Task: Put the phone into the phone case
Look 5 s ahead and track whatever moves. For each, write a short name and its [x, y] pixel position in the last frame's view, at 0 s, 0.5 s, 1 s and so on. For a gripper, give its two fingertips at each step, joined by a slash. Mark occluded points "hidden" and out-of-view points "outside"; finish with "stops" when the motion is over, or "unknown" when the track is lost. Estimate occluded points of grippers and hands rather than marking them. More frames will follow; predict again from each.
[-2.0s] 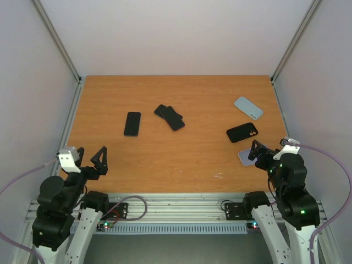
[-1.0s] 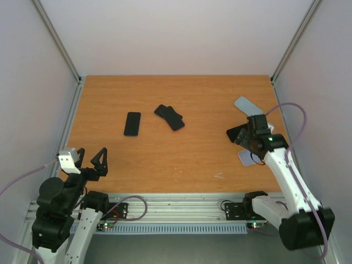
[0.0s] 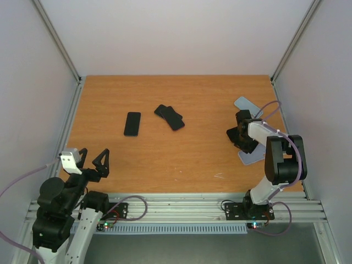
lavender phone case: [253, 155] [254, 153] [253, 153] [232, 149] [214, 152] [196, 154] [183, 156] stops
robot's left gripper: [87, 148]/[109, 149] [87, 148]/[109, 149] [87, 148]/[109, 149] [87, 148]/[109, 149] [88, 148]/[110, 149] [88, 148]/[110, 149] [89, 148]/[110, 149] [90, 147]/[112, 149] [93, 146]/[114, 148] stops
robot's right gripper: [241, 146]/[245, 147] [244, 147]/[244, 147] [246, 147]/[246, 147] [215, 149]/[215, 149] [182, 159]/[182, 159] [176, 164]/[178, 162] [172, 161]/[183, 150] [172, 140]/[185, 127] [167, 131]/[178, 118] [168, 128]/[179, 115] [170, 128]/[181, 116]

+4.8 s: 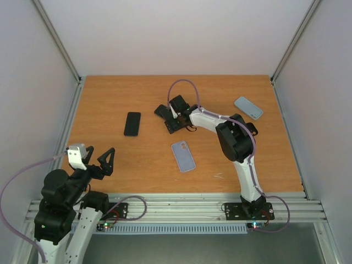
black phone with pink edge: [173, 118] [173, 118] [178, 120] [174, 126] [170, 132] [167, 140] [166, 141] [166, 141] [163, 143] [163, 149] [164, 158]
robot's left gripper: [94, 146]/[114, 148] [93, 145]/[114, 148] [102, 143]/[121, 143] [120, 144]/[134, 142] [136, 148]/[144, 145] [151, 147]/[158, 146] [161, 145]/[164, 144] [163, 144]/[164, 144] [159, 142]/[160, 142] [161, 147]/[161, 147] [164, 158]/[164, 159]
robot's right gripper: [170, 129]/[181, 116] [172, 127]/[181, 118] [176, 130]/[187, 121] [173, 139]/[186, 130] [165, 149]/[180, 139] [161, 156]/[176, 146] [160, 157]/[175, 148] [159, 157]/[174, 147] [160, 156]/[179, 142] [176, 166]/[188, 142] [181, 173]/[183, 144]

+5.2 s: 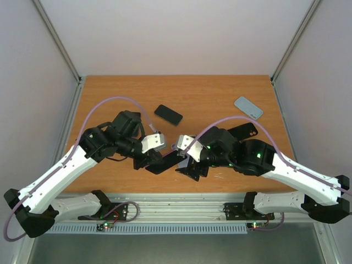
black phone with pink edge: [165, 162] [162, 166] [163, 167] [169, 156] [175, 141] [171, 134] [165, 129] [163, 128] [162, 129] [159, 133] [165, 140]
robot's left gripper: [164, 160]/[164, 161] [161, 166]/[161, 167] [162, 166]/[162, 168] [156, 149]/[158, 165] [146, 134]/[156, 146] [151, 135]/[158, 139] [161, 133]/[165, 135] [163, 133]/[163, 134] [162, 134]/[161, 135] [159, 139]/[159, 139] [166, 145]/[166, 145]
robot's right gripper: [179, 171]/[179, 146] [171, 166]/[169, 157] [169, 165]/[169, 163] [176, 155]/[176, 153] [180, 140]/[181, 139] [180, 135]/[181, 133] [172, 136]/[173, 135] [169, 135]/[170, 134] [169, 136]/[172, 133] [174, 139]/[183, 128] [179, 147]/[186, 133]

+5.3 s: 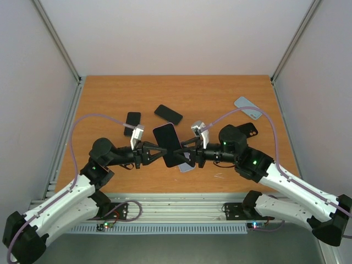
black phone with pink edge: [169, 145] [171, 149] [171, 150] [175, 147] [180, 147] [184, 150] [184, 152] [184, 153] [183, 154] [180, 155] [177, 155]
robot's left gripper: [167, 150]/[167, 151] [169, 153]/[169, 154] [169, 155]/[169, 156] [166, 148]/[167, 154] [147, 145]/[161, 150] [147, 147]/[164, 150] [158, 155]/[175, 153] [165, 155]/[179, 152] [169, 155]/[181, 152] [170, 155]/[180, 152] [169, 154]/[178, 152]
robot's right gripper: [174, 155]/[178, 144] [173, 158]/[174, 150] [174, 155]/[174, 153] [177, 150]/[177, 148] [181, 149]/[182, 148] [185, 150]/[186, 150] [184, 152]/[185, 151] [184, 153]/[184, 153] [183, 155]/[184, 155] [179, 156]/[179, 155] [176, 156]/[177, 156]

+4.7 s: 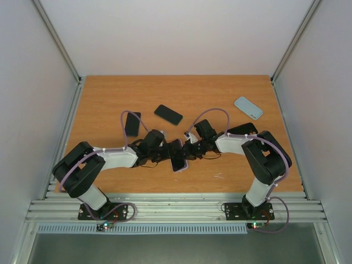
robot's left gripper: [169, 154]/[178, 152] [169, 155]/[177, 153] [169, 156]/[177, 154] [169, 157]/[177, 156] [168, 163]/[175, 162] [172, 164]/[176, 163] [172, 164]/[176, 163] [168, 162]/[174, 161] [164, 153]/[172, 151] [167, 160]/[176, 159] [169, 162]/[177, 161]
robot's right gripper: [176, 156]/[177, 156] [176, 156]/[178, 156] [177, 160]/[182, 157] [180, 160]/[188, 155] [186, 163]/[189, 162] [186, 164]/[186, 164] [186, 165]/[186, 165] [184, 165]/[186, 163] [185, 150]/[189, 147] [185, 163]/[189, 160] [186, 164]/[187, 163]

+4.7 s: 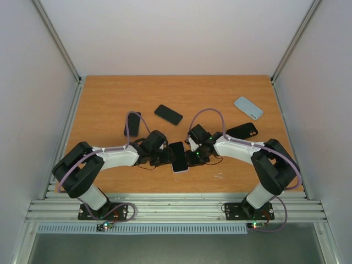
robot's left gripper: [168, 161]/[177, 160] [169, 162]/[176, 160] [169, 163]/[174, 162] [159, 160]/[168, 158] [164, 150]/[173, 149] [166, 151]/[173, 150] [167, 151]/[174, 150] [167, 151]/[175, 151] [166, 151]/[173, 151] [166, 150]/[173, 150] [158, 150]/[169, 150]
robot's right gripper: [185, 164]/[188, 162] [186, 165]/[187, 164] [183, 166]/[185, 165] [178, 164]/[181, 162] [181, 149]/[184, 147] [180, 148]/[182, 148] [180, 148]/[182, 148] [180, 150]/[182, 150] [180, 149]/[182, 148] [181, 153]/[184, 151] [180, 156]/[184, 154]

